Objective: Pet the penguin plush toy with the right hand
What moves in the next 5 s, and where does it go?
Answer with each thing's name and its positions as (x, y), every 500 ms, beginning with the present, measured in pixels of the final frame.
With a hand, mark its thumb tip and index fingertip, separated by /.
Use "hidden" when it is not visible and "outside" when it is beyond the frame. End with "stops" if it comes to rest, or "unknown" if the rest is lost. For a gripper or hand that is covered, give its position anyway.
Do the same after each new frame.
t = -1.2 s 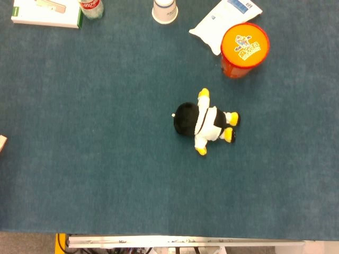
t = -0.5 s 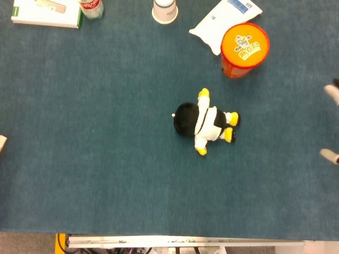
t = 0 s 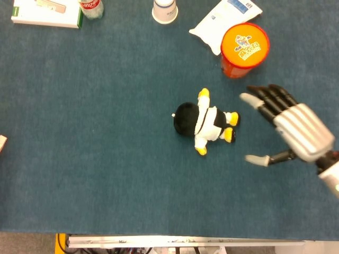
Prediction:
five-fingered robot hand: (246, 158)/(241, 96) (195, 150)/(187, 98) (165, 147)/(156, 100) (159, 150)/(151, 106) (163, 151)/(154, 105) (161, 151)/(152, 105) (167, 151)/(159, 105) (167, 152)/(158, 106) (167, 153)/(158, 107) (171, 154)/(162, 107) (165, 152)/(156, 105)

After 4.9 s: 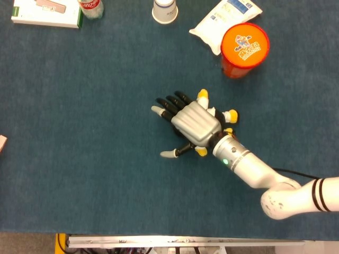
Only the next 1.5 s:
five-fingered robot hand: (161, 154)/(152, 108) (195, 143)/(187, 91) (278, 131)/(277, 69) (332, 140)/(338, 77)

